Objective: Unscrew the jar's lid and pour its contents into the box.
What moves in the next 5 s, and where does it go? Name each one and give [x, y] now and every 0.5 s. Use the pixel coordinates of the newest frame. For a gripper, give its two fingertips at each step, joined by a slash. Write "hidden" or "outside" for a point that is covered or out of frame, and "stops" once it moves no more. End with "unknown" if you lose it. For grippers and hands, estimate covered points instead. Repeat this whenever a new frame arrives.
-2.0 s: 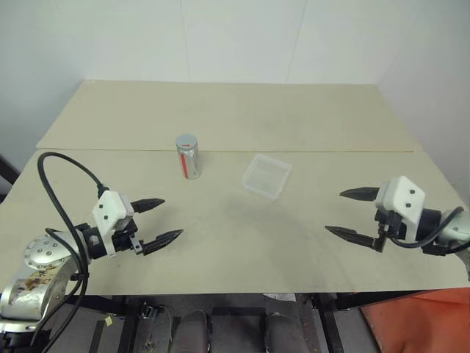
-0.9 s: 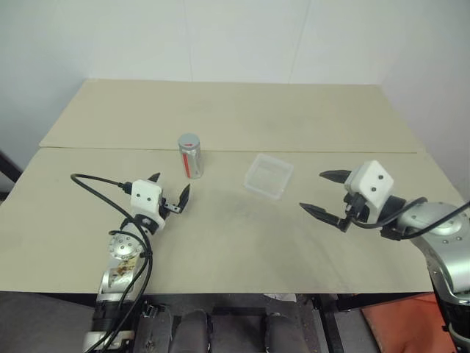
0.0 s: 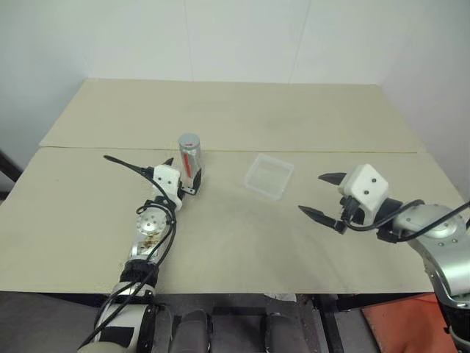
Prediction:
silver jar with red stripe: [191, 159] [191, 159] [191, 159] [198, 160] [223, 164] [239, 170] [251, 175] [251, 175] [251, 176] [251, 179] [252, 185]
grey lid with red mark: [189, 140] [189, 140] [189, 141] [197, 142] [223, 147] [240, 153] [253, 157] [253, 157] [253, 158] [254, 161] [254, 168]
left gripper: [173, 157]/[201, 168] [181, 150]/[209, 160] [183, 149]/[209, 157] [190, 151]/[208, 156] [215, 157]/[235, 167] [232, 161]/[251, 172] [246, 165]/[264, 176] [246, 165]/[264, 177] [246, 165]/[264, 178] [247, 168]/[264, 181] [249, 174]/[265, 189]
right gripper: [318, 177]/[298, 206] [321, 180]/[300, 207] [324, 180]/[303, 209] [323, 178]/[301, 206] [309, 161]/[284, 187] [283, 151]/[255, 176] [264, 143]/[231, 165] [264, 145]/[235, 164] [261, 148]/[238, 164] [259, 150]/[239, 166] [255, 155]/[242, 177]

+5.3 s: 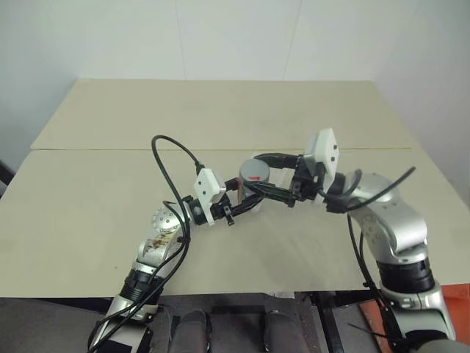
silver jar with red stripe: [252, 188] [250, 189] [253, 190] [255, 188] [254, 181] [255, 179] [255, 178] [256, 177] [256, 180] [255, 186] [256, 189]
grey lid with red mark: [255, 171] [252, 172] [255, 173] [257, 173] [257, 166] [258, 164] [259, 163] [259, 162] [259, 166] [257, 170] [258, 174]
left gripper: [250, 177]/[265, 194] [248, 178]/[265, 194] [251, 179]/[268, 195] [252, 178]/[269, 194] [250, 172]/[268, 186] [249, 169]/[267, 183] [250, 168]/[268, 182] [251, 167]/[269, 181] [252, 171]/[268, 186] [251, 175]/[269, 192] [253, 179]/[271, 195]
right gripper: [253, 157]/[244, 183] [245, 159]/[246, 186] [245, 156]/[252, 187] [258, 154]/[257, 186] [265, 145]/[241, 168] [271, 143]/[237, 161] [272, 146]/[239, 162] [265, 149]/[240, 163] [262, 152]/[241, 169] [251, 156]/[243, 181] [245, 162]/[250, 190]

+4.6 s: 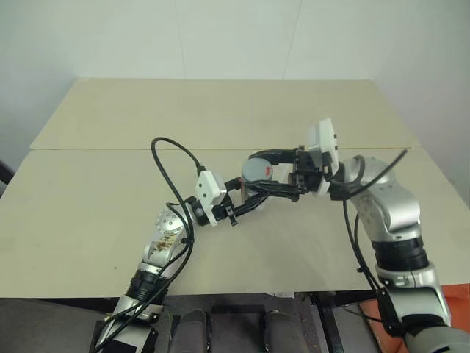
silver jar with red stripe: [255, 187] [256, 190] [261, 192] stops
grey lid with red mark: [257, 171] [258, 175] [263, 177] [267, 178] [268, 177] [265, 176] stops
left gripper: [251, 176]/[269, 193] [253, 179]/[272, 196] [257, 181]/[274, 199] [260, 183]/[278, 200] [261, 182]/[278, 199] [259, 181]/[276, 198] [256, 180]/[274, 196] [257, 183]/[274, 200] stops
right gripper: [249, 157]/[244, 184] [245, 163]/[251, 191] [261, 162]/[265, 199] [261, 149]/[255, 188] [258, 148]/[248, 184] [271, 152]/[260, 187] [289, 157]/[275, 191] [265, 151]/[249, 188] [258, 148]/[242, 183] [273, 153]/[255, 186] [274, 155]/[257, 189]

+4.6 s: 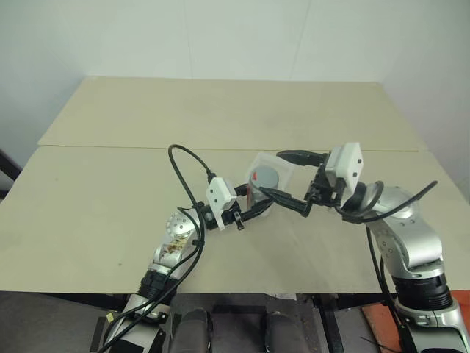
silver jar with red stripe: [261, 193] [262, 194] [262, 195] [263, 196] [264, 195] [264, 194] [264, 194] [264, 194] [265, 195] [247, 170] [243, 152]
grey lid with red mark: [264, 178] [264, 180] [265, 182] [267, 183] [268, 182] [267, 180] [267, 180] [267, 177] [304, 158] [329, 214] [329, 224]
left gripper: [258, 182]/[275, 199] [259, 183]/[275, 201] [259, 184]/[275, 202] [260, 186]/[276, 203] [261, 185]/[277, 202] [261, 183]/[277, 201] [261, 183]/[277, 201] [261, 184]/[278, 201] [261, 185]/[278, 202] [242, 162]/[259, 178] [240, 142]/[252, 157]
right gripper: [276, 154]/[258, 188] [274, 156]/[256, 190] [271, 157]/[254, 192] [267, 160]/[253, 193] [266, 165]/[254, 193] [265, 167]/[254, 192] [265, 168]/[253, 192] [264, 165]/[251, 189] [308, 149]/[287, 164] [336, 208]/[314, 217] [339, 203]/[314, 217]

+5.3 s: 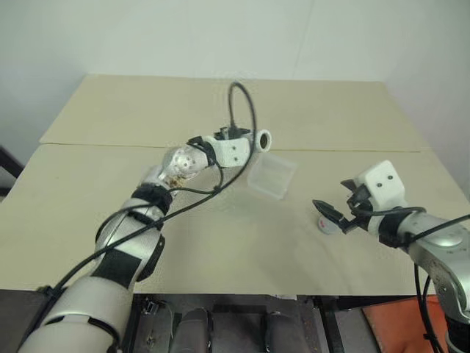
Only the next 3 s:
silver jar with red stripe: [250, 142] [259, 138] [249, 144] [227, 156] [206, 169] [200, 178] [201, 188]
left gripper: [250, 131]/[255, 145] [268, 130]/[264, 138] [257, 138]/[256, 143] [227, 152]/[237, 156] [197, 166]/[219, 168] [192, 175]/[214, 178] [189, 183]/[216, 193]
right gripper: [340, 182]/[312, 200] [336, 188]/[307, 205] [331, 191]/[302, 208] [325, 193]/[297, 209] [319, 194]/[292, 211] [314, 193]/[288, 211] [314, 194]/[289, 212]

